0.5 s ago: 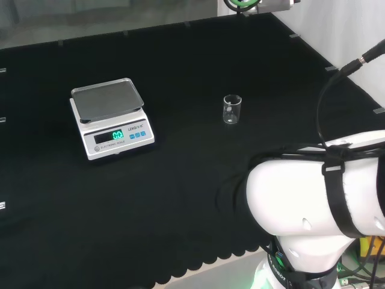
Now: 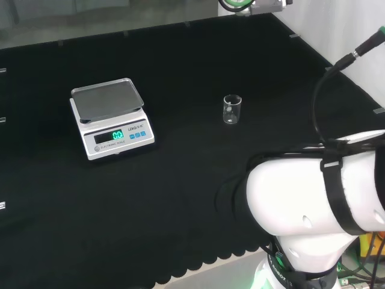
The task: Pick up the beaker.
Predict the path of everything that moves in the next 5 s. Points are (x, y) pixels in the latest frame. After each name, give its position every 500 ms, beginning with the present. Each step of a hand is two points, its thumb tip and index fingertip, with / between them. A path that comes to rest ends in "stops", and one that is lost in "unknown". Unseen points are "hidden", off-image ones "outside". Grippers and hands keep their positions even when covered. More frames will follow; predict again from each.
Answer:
white five-fingered robot hand: outside outside (168, 4)/(224, 13) (175, 16)/(227, 26) (182, 29)/(230, 38) (190, 42)/(234, 51) (199, 55)/(239, 64) (208, 67)/(243, 76) (209, 79)/(244, 88) (209, 90)/(244, 98) (209, 100)/(244, 108)

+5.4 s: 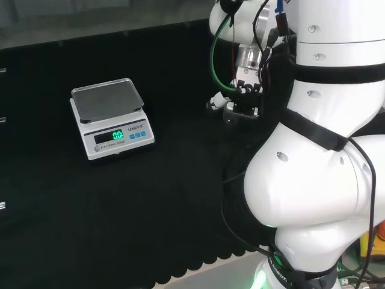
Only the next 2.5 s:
small clear glass beaker: (232, 110) (232, 110) (231, 109) (229, 104) (224, 88) (220, 71)
white five-fingered robot hand: (209, 108)/(242, 114) (218, 111)/(240, 113) (219, 111)/(239, 111) (218, 106)/(237, 106) (213, 90)/(233, 90) (209, 72)/(229, 73)

